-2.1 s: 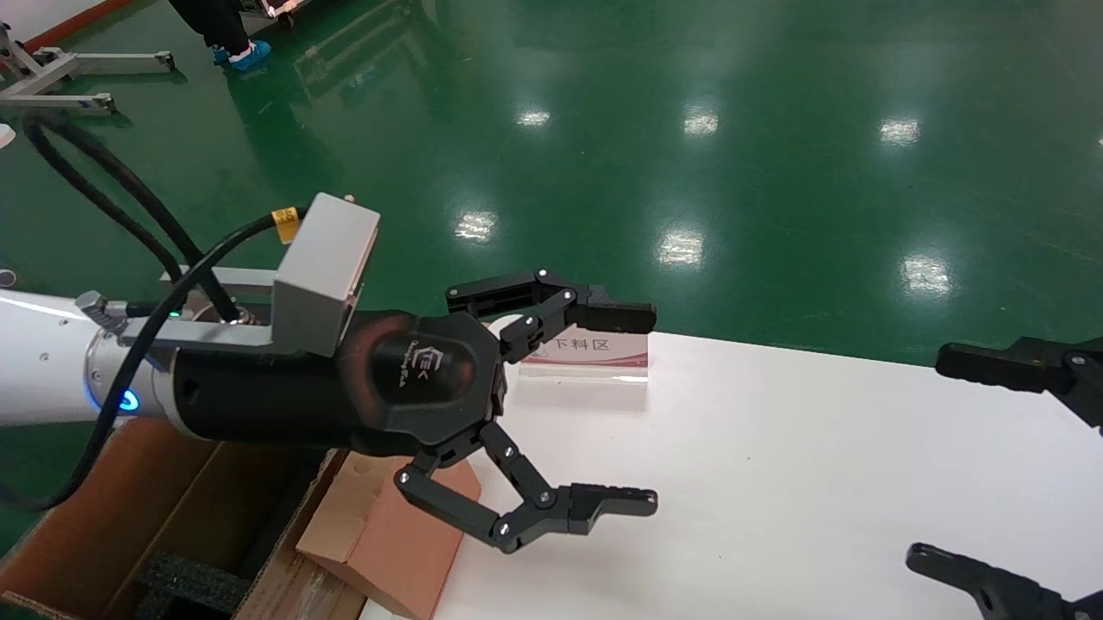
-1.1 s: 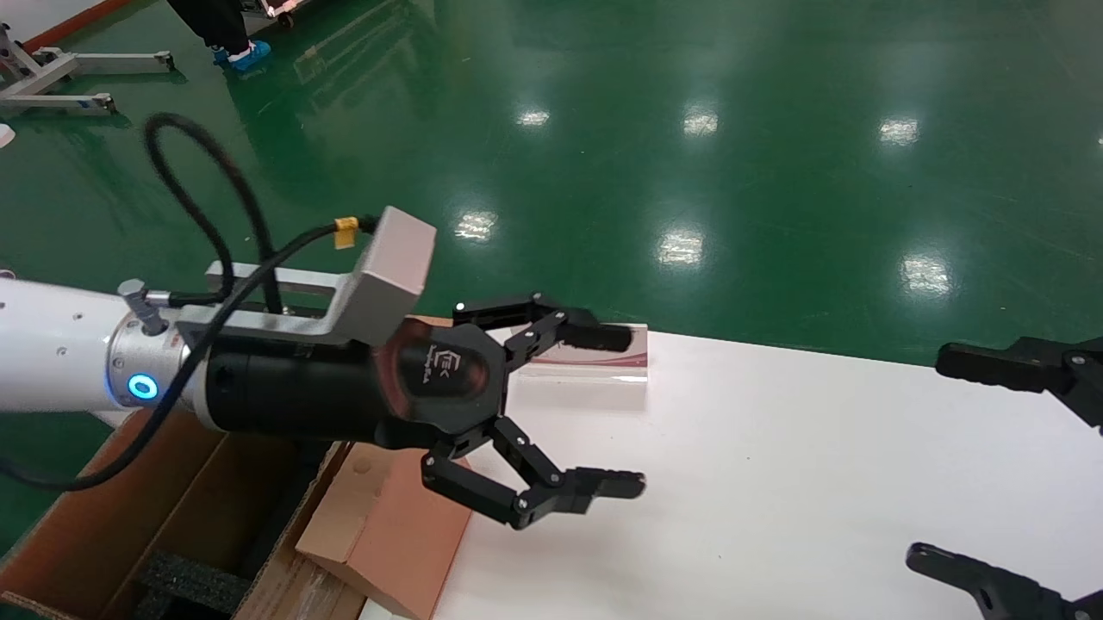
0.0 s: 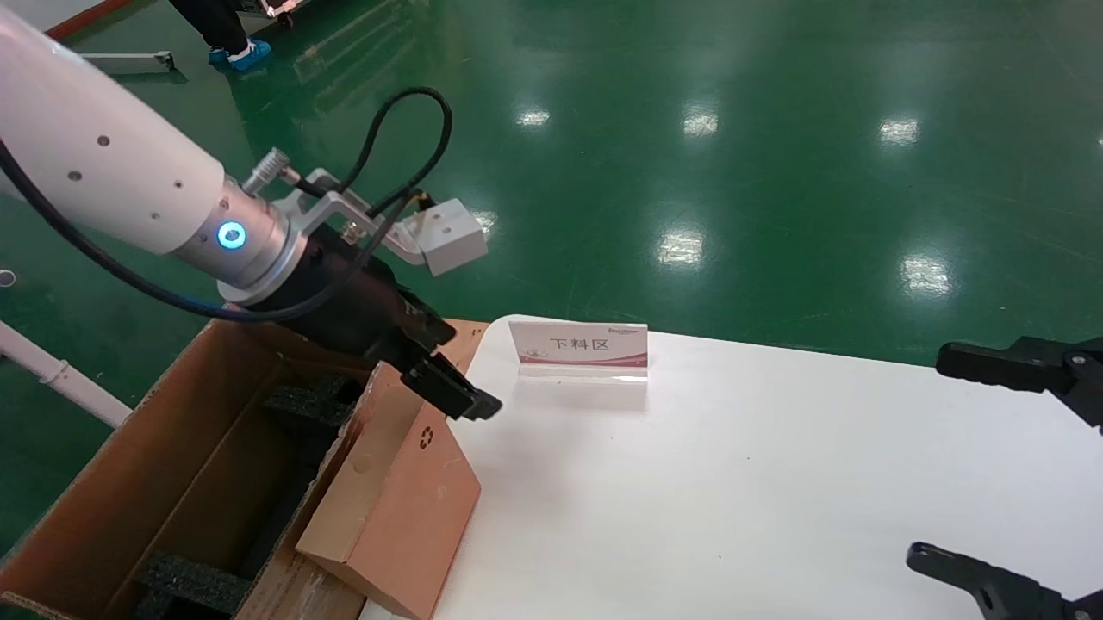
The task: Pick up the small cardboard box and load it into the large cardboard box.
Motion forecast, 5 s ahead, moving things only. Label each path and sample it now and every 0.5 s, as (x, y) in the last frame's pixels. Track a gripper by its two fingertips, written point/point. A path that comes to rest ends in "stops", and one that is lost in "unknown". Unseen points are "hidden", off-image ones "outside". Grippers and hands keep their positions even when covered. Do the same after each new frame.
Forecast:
small cardboard box: (391, 501) (391, 501) (391, 501) (391, 501) (391, 501) (391, 501) (390, 501) (387, 499) (378, 401) (319, 276) (200, 321)
robot's left gripper: (502, 422)/(473, 358) (454, 434)/(416, 376) (424, 471)/(384, 414) (409, 497)/(369, 440) (405, 512)/(366, 456) (407, 514)/(368, 458) (405, 511)/(370, 460) (402, 500)/(379, 468) (407, 369)/(396, 356) (314, 223)/(303, 213) (199, 283)/(189, 273)
robot's right gripper: (1054, 586)/(1070, 396) (1054, 586)/(1070, 396) (1054, 586)/(1070, 396) (1054, 586)/(1070, 396) (1055, 585)/(1070, 395) (1054, 584)/(1069, 396) (1040, 565)/(1055, 403) (1016, 519)/(1027, 428) (1009, 481)/(1012, 456) stops

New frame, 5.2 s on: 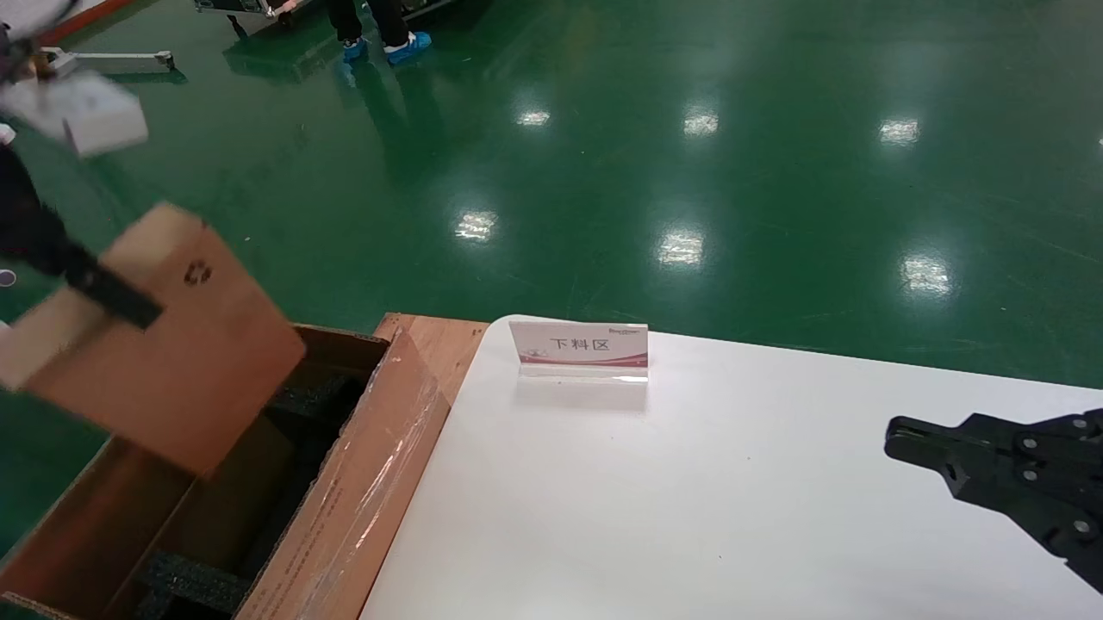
small cardboard box: (152, 339) (114, 427) (109, 452) (114, 458) (120, 453) (127, 454) (135, 457) (144, 463) (154, 470) (171, 479) (252, 520)
robot's left gripper: (172, 327)/(162, 317) (127, 404)/(117, 396) (121, 434)/(112, 426) (131, 438)/(122, 432) (136, 430)/(126, 424) (138, 420)/(128, 414) (146, 436)/(136, 430) (151, 461)/(142, 455) (154, 467)/(143, 461) (157, 470)/(134, 458) (182, 455)/(140, 428)
robot's right gripper: (1009, 473)/(1010, 464) (1009, 478)/(1012, 459) (1013, 509)/(1022, 434) (1035, 557)/(1050, 407) (1053, 583)/(1068, 396) stops

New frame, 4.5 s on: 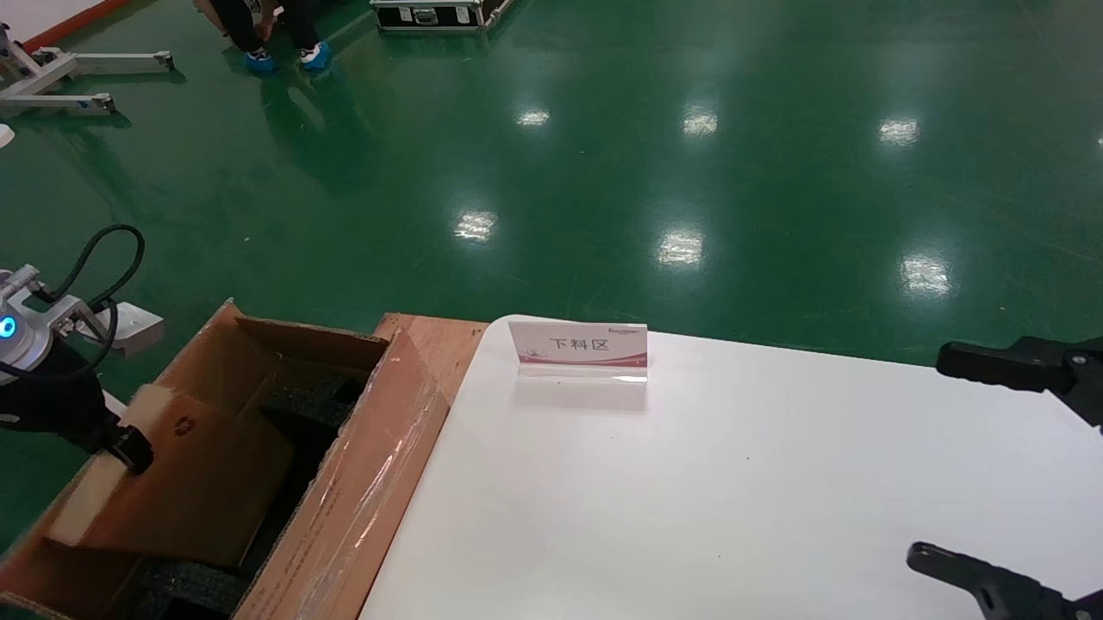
small cardboard box: (171, 479) (252, 520) stops
robot's left gripper: (157, 470)/(134, 458) (182, 455)/(140, 428) (277, 364)/(232, 323) (363, 345)/(323, 297) (489, 405)/(464, 344) (601, 472)/(589, 387) (672, 520)/(673, 394) (659, 524)/(667, 359) stops

